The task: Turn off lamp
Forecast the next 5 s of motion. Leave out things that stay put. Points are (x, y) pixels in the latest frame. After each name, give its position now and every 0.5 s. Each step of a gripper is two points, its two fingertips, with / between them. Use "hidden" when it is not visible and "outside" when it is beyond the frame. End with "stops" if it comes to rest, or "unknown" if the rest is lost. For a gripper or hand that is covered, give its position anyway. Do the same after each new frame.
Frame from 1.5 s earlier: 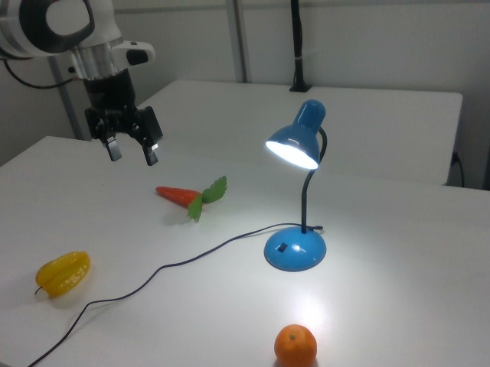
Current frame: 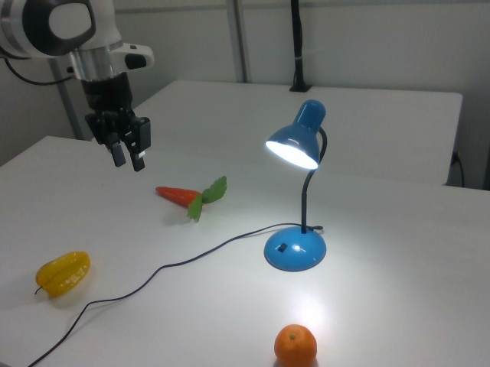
gripper: (141, 169)/(123, 165) (133, 170)/(133, 170) (169, 196)/(169, 196) (216, 238)/(216, 238) (246, 251)/(246, 251) (272, 252)/(272, 252) (283, 250)/(283, 250) (284, 250)/(284, 249) (285, 251)/(285, 251) (285, 252)/(285, 251) (278, 260)/(278, 260)

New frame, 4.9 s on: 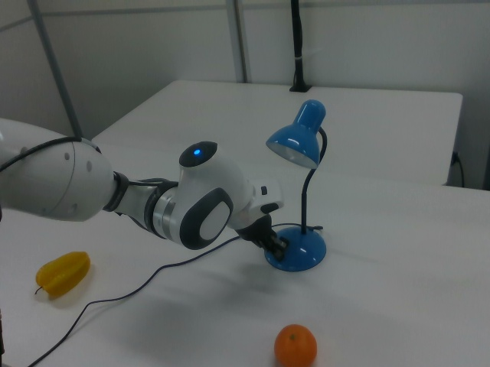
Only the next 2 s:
gripper: (281, 258)/(281, 258) (263, 257)/(263, 257) (205, 225)/(205, 225) (152, 190)/(152, 190) (128, 172)/(127, 172)

